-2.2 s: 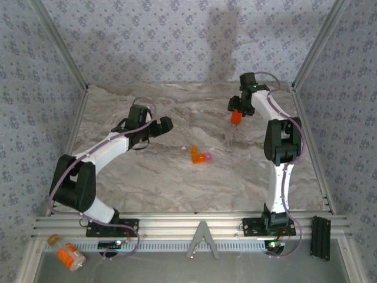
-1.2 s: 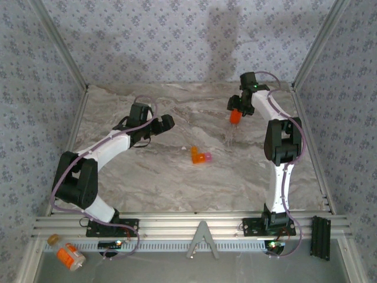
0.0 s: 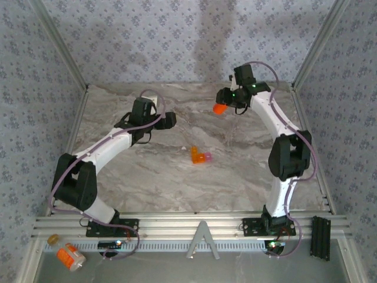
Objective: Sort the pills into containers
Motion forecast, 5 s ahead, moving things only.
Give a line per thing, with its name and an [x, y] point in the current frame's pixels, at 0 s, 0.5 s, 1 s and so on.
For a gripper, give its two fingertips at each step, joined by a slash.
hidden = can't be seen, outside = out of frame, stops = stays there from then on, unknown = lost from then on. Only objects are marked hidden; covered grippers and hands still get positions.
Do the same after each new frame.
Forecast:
orange pill bottle: [221, 107] [210, 113] [199, 119] [188, 125] stops
robot's left gripper: [154, 118]/[172, 117] [160, 115]/[177, 121] [178, 119]/[189, 135] [183, 119]/[192, 135] [185, 120]/[192, 134] [187, 123]/[191, 131] [186, 126]/[191, 134] stops
robot's right gripper: [220, 100]/[229, 102] [209, 100]/[218, 102] [196, 112]/[203, 113] [188, 120]/[196, 120] [185, 121]/[192, 121] [184, 121]/[192, 121] [186, 120]/[196, 123] [203, 108]/[216, 113] [192, 112]/[204, 117] [189, 113]/[201, 117] [190, 116]/[197, 119]

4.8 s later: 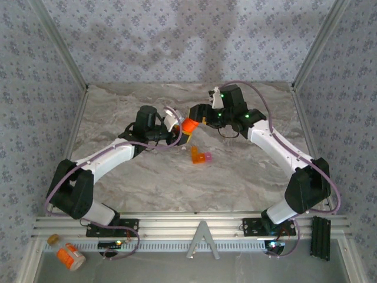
robot's right gripper: [189, 115]/[199, 119] [189, 117]/[195, 118] [194, 109]/[202, 111] [189, 109]/[201, 115] [189, 113]/[195, 117] [188, 115]/[192, 115] [193, 111]/[203, 115] [187, 111]/[200, 118] [186, 115]/[193, 118] [189, 113]/[194, 114] [211, 106]/[228, 111]

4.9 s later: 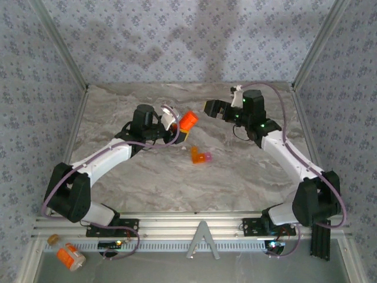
robot's right gripper: [205, 106]/[220, 109] [232, 109]/[248, 119] [203, 112]/[215, 118] [189, 112]/[200, 117] [188, 114]/[194, 116] [191, 115]/[198, 116] [197, 108]/[208, 115] [188, 111]/[199, 119] [191, 114]/[197, 118] [190, 115]/[194, 116] [200, 106]/[211, 114]

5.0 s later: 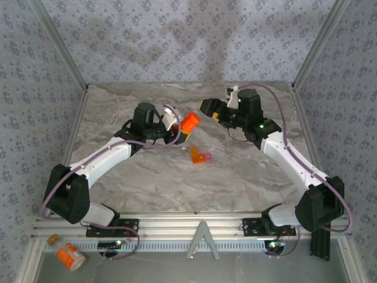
robot's right gripper: [200, 106]/[211, 114] [187, 111]/[199, 118] [190, 112]/[196, 115] [189, 114]/[194, 114] [196, 109]/[208, 115] [188, 114]/[200, 120] [188, 113]/[194, 116] [190, 110]/[197, 113] [196, 107]/[207, 115] [190, 113]/[198, 119] [191, 114]/[195, 115]

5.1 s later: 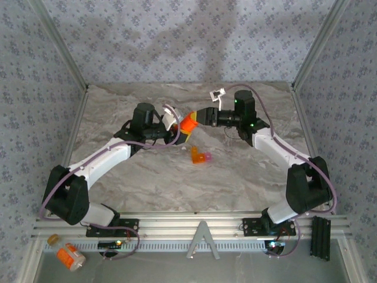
robot's right gripper: [192, 116]/[195, 116] [204, 104]/[216, 109] [190, 108]/[203, 115] [188, 111]/[199, 117] [190, 114]/[197, 118] [190, 116]/[196, 116] [205, 106]/[215, 112] [197, 112]/[210, 120] [193, 114]/[201, 120] [194, 111]/[199, 114] [201, 105]/[210, 111]

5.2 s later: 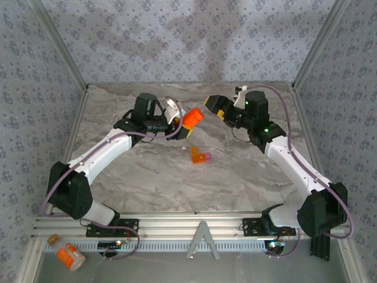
robot's right gripper: [205, 102]/[216, 111] [200, 102]/[212, 112] [196, 112]/[207, 120] [198, 115]/[205, 120] [201, 116]/[206, 117] [200, 114]/[206, 115] [213, 102]/[224, 111] [198, 113]/[210, 122] [198, 113]/[204, 118] [197, 113]/[202, 113] [203, 104]/[213, 109]

